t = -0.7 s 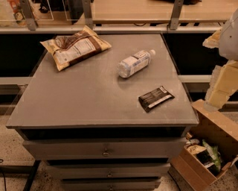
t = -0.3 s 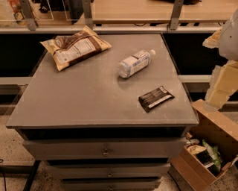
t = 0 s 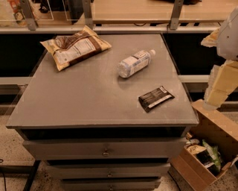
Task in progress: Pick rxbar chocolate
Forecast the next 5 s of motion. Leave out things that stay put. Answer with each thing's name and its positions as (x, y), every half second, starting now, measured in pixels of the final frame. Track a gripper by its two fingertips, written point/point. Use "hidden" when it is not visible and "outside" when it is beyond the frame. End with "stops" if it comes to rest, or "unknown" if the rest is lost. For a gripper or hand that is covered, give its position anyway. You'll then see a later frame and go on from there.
black chocolate RXBAR: (156, 99) (156, 99) (156, 99) (156, 99) (156, 99) (156, 99) (156, 99) (156, 99) (157, 98) (160, 92) (164, 76)
robot gripper: (208, 108)/(202, 44) (197, 110)/(183, 52) (187, 113)/(167, 60) (180, 114)/(156, 66) (174, 115)/(151, 73) (168, 115)/(148, 81) (162, 115)/(146, 89) (158, 109)/(147, 92) (157, 106)/(149, 91) (159, 100)/(151, 84) (164, 84)/(156, 67)

